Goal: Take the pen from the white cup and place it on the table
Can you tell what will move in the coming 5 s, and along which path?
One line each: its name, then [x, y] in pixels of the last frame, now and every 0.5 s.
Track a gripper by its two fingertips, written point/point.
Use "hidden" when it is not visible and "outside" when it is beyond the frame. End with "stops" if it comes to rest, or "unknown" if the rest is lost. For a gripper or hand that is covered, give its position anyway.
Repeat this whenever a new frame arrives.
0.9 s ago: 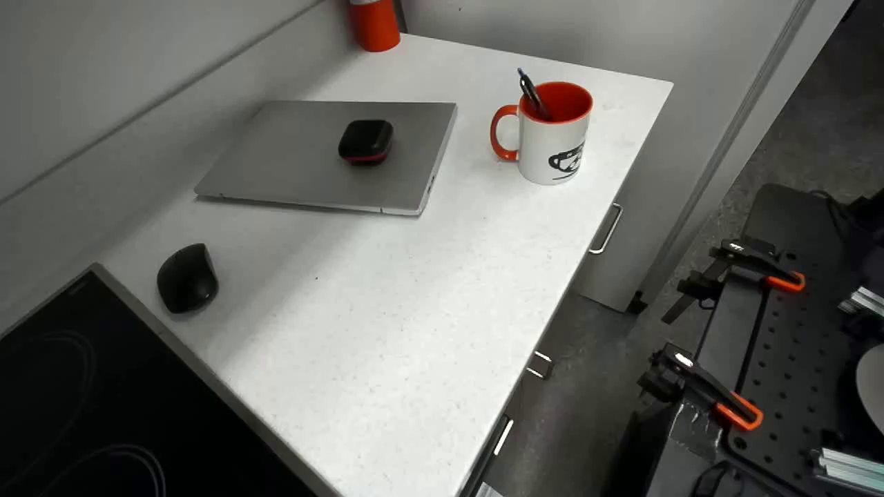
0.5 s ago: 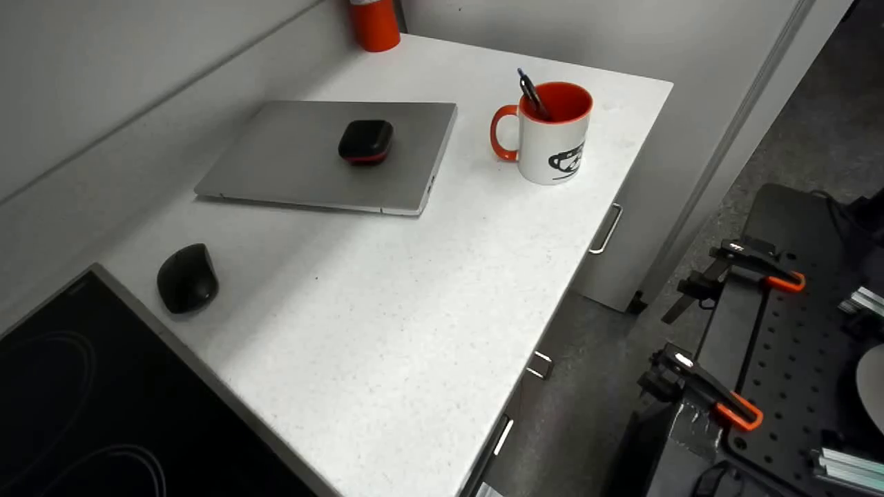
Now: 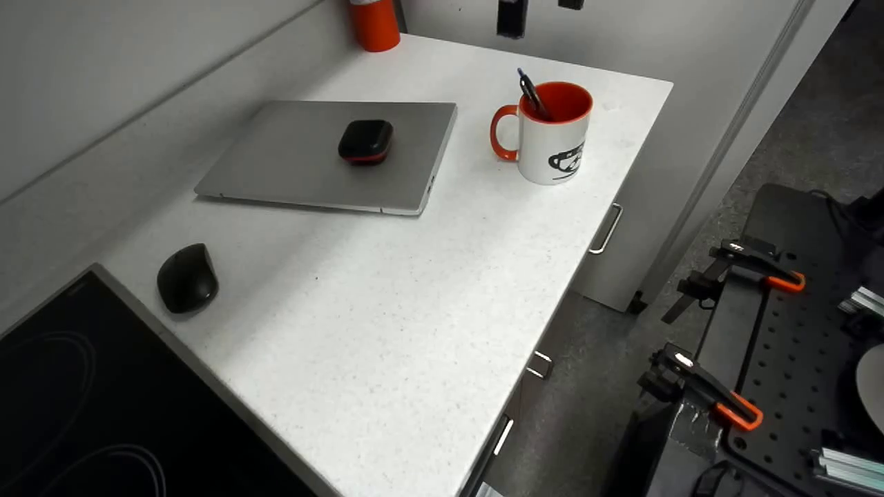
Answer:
black pen: [541, 112] [541, 112] [541, 112] [541, 112] [541, 112] [541, 115] [539, 107] [528, 64] [546, 3] [548, 4] [529, 28]
black robot gripper: [511, 34]/[570, 7] [511, 57]/[569, 30] [504, 68]/[562, 43] [501, 83]/[557, 58] [509, 96]/[552, 76] [519, 90]/[532, 84] [519, 81]/[530, 75] [506, 23]/[519, 18] outside outside outside

